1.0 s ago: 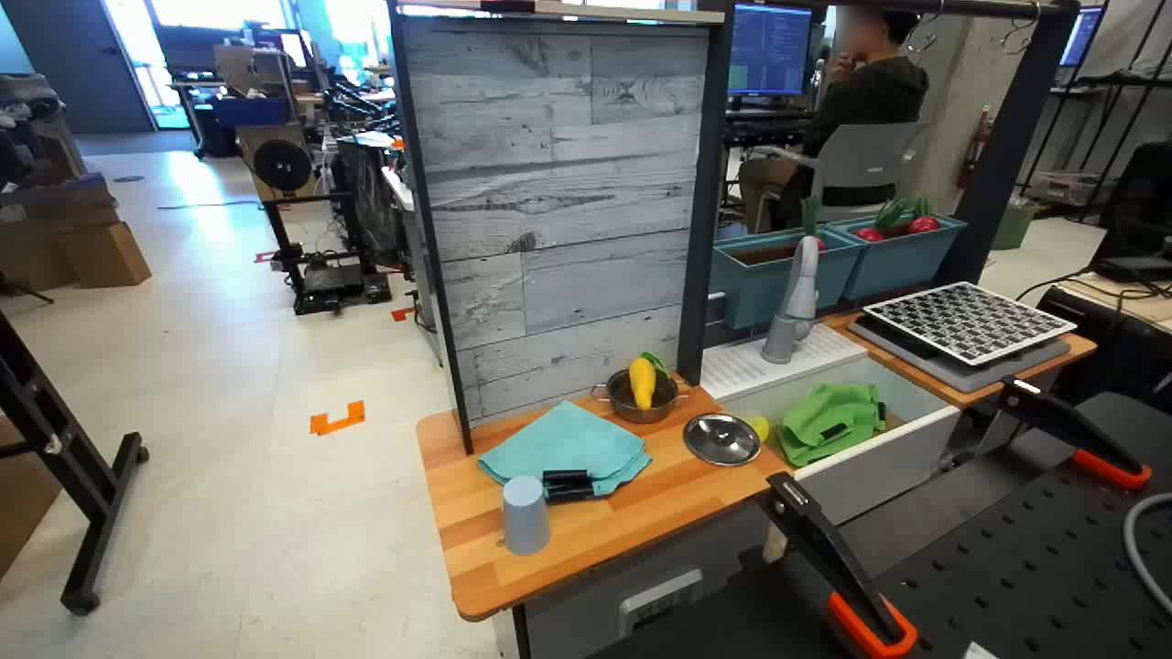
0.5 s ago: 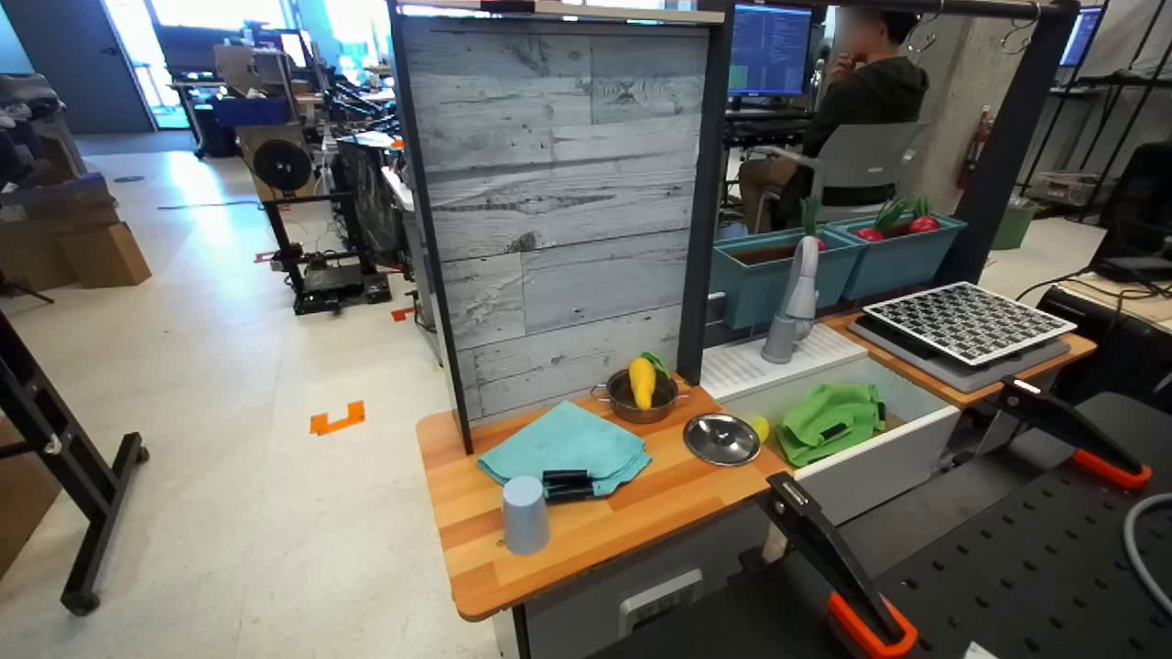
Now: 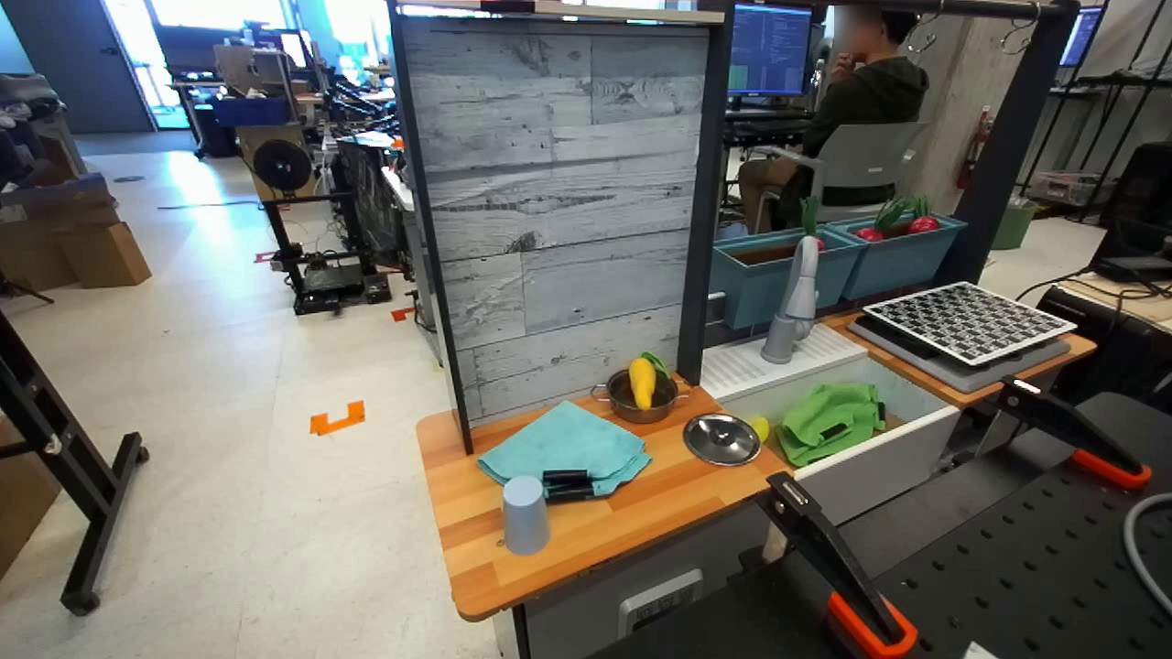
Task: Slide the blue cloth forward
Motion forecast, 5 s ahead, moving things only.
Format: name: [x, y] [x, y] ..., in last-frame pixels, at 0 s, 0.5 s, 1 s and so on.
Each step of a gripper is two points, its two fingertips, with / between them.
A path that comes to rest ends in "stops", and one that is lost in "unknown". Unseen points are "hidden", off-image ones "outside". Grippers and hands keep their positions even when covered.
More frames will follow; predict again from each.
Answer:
gripper: outside outside outside outside outside [917, 95]/[793, 73] [840, 159]/[727, 139] [841, 158]/[728, 139] [809, 228]/[701, 217] [750, 304]/[654, 299] [689, 358]/[602, 355]

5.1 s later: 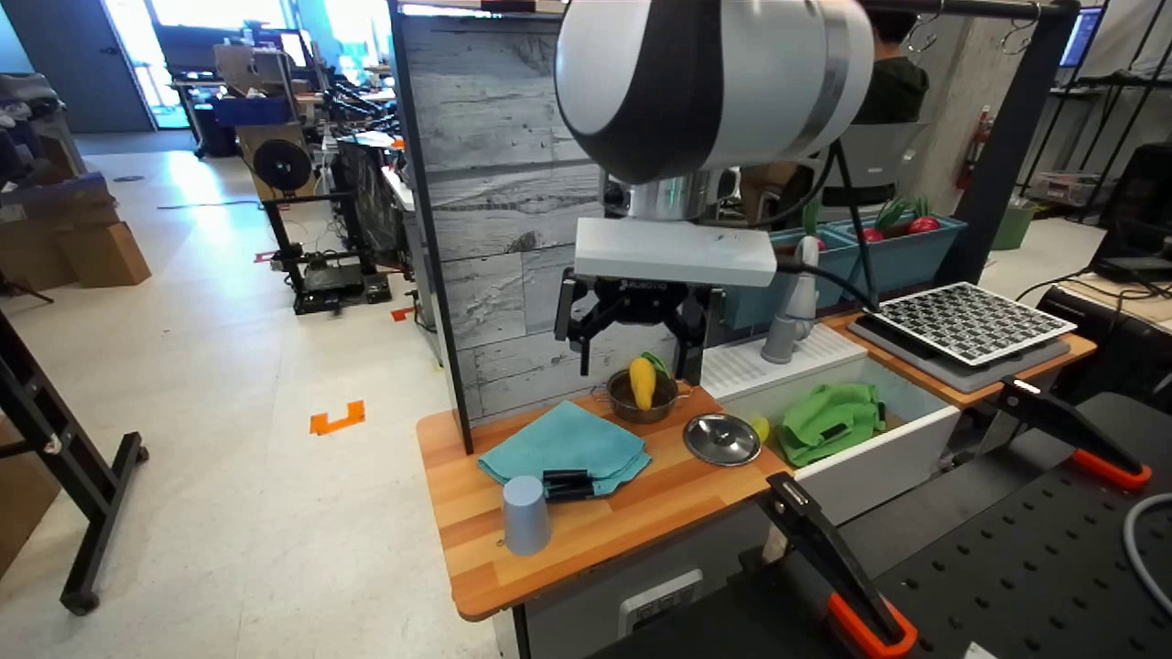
blue cloth with black tape: [566, 456] [566, 456] [566, 456] [566, 456] [566, 456] [567, 457] [578, 459] [620, 466] [654, 470] [658, 473] [662, 477]
gripper: [675, 371]/[591, 369] [646, 404]/[571, 403] [612, 429]/[541, 432] [589, 443]/[517, 449] [590, 458]/[520, 467] [590, 460]/[519, 468] [600, 469]/[530, 476] [648, 480]/[579, 478] [688, 491]/[617, 488] [690, 491]/[616, 489] [683, 449]/[608, 447]

